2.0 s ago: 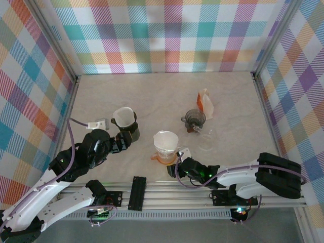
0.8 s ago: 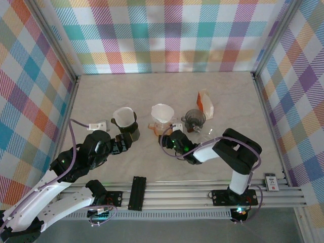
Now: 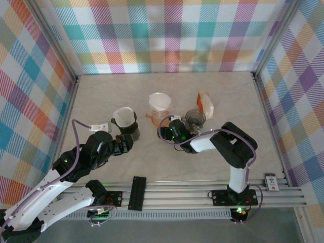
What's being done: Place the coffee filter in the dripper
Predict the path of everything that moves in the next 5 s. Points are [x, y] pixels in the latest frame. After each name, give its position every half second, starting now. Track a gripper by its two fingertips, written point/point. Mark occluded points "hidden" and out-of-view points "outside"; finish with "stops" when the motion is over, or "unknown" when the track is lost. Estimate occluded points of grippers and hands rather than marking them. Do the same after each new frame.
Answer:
clear glass server with wooden handle: [204, 138] [204, 138] [203, 138] [202, 139] [190, 144] [176, 148] stops
smoky grey dripper: [194, 120] [194, 120] [194, 120] [194, 120] [194, 120] [194, 120] [194, 120] [194, 120] [197, 123] [184, 130] [176, 137]
robot's left gripper: [110, 141]/[129, 137] [113, 141]/[132, 138] [115, 143]/[133, 140] stops
robot's right gripper: [160, 129]/[171, 129] [166, 135]/[178, 135] [197, 120]/[210, 123] [202, 125]/[215, 129] [187, 133]/[199, 135] [171, 140]/[183, 140] [198, 120]/[209, 125] [202, 121]/[206, 123] [206, 122]/[207, 123] [195, 124]/[196, 124] [185, 134]/[186, 134]

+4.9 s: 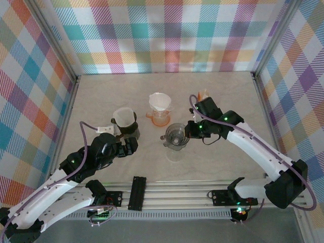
white paper coffee filter: [206, 103] [206, 103] [206, 103] [206, 103] [206, 103] [206, 103] [206, 103] [206, 103] [207, 105] [208, 106] [206, 112]
robot's right gripper: [186, 133]/[186, 133] [183, 137]/[184, 137] [183, 137]/[188, 137] [177, 136]/[188, 137] [174, 136]/[185, 136] [182, 128]/[197, 128] [199, 102]/[208, 103] [203, 102]/[209, 103] [204, 101]/[206, 102] [206, 101]/[207, 101] [208, 105]/[208, 106]

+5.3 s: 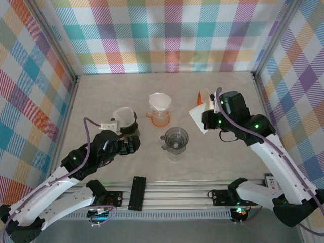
white paper coffee filter: [200, 117] [193, 123] [185, 129] [179, 133] [177, 134] [176, 135] stops
robot's left gripper: [118, 139]/[136, 138] [118, 139]/[136, 138] [119, 140]/[136, 138] [120, 139]/[138, 138] [123, 141]/[140, 139] [144, 132]/[157, 132] [151, 131]/[162, 131] [156, 132]/[165, 132] [158, 135]/[165, 135] stops
robot's right gripper: [203, 116]/[204, 116] [190, 128]/[191, 128] [177, 132]/[178, 132] [171, 137]/[171, 137] [166, 136]/[177, 131] [182, 129]/[192, 126] [185, 128]/[186, 128] [183, 131]/[183, 131] [178, 133]/[189, 127] [179, 139]/[192, 133] [177, 141]/[190, 136]

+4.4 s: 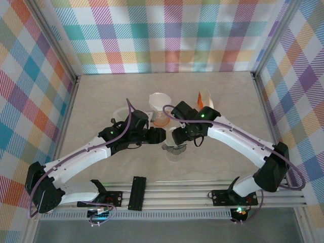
robot's right gripper: [178, 138]/[192, 133] [177, 140]/[191, 135] [177, 143]/[190, 138] [177, 143]/[190, 138] [174, 139]/[189, 135] [174, 140]/[189, 136] [176, 142]/[190, 137] [176, 142]/[191, 138] [175, 140]/[189, 136] [175, 139]/[190, 134] [180, 126]/[196, 122]

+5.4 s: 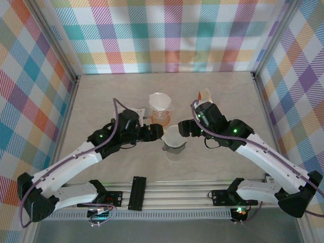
dark server with dark green filter-lined dripper: [126, 125] [126, 125] [126, 125] [129, 125] [133, 125] [136, 126] [141, 126] [145, 127] stops
robot's left gripper: [152, 130]/[162, 129] [107, 123]/[114, 117] [106, 137]/[107, 134] [112, 130]/[112, 130] [120, 130]/[120, 130] [131, 132]/[131, 132] [138, 132]/[138, 132] [117, 135]/[120, 130] [88, 127]/[103, 114] [92, 126]/[110, 121] [97, 121]/[114, 117]
robot's right gripper: [182, 125]/[198, 122] [183, 127]/[199, 124] [185, 129]/[202, 125] [185, 130]/[201, 126] [185, 130]/[201, 126] [185, 130]/[201, 126] [183, 130]/[200, 127] [182, 130]/[199, 127] [183, 130]/[200, 128] stops

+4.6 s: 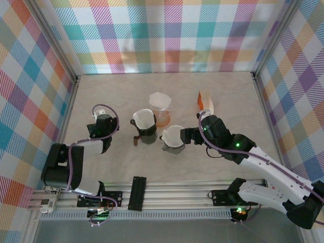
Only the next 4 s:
robot's right gripper: [183, 131]/[201, 128] [184, 130]/[203, 127] [193, 119]/[213, 118] [211, 112]/[230, 112] [213, 117]/[231, 117] stops

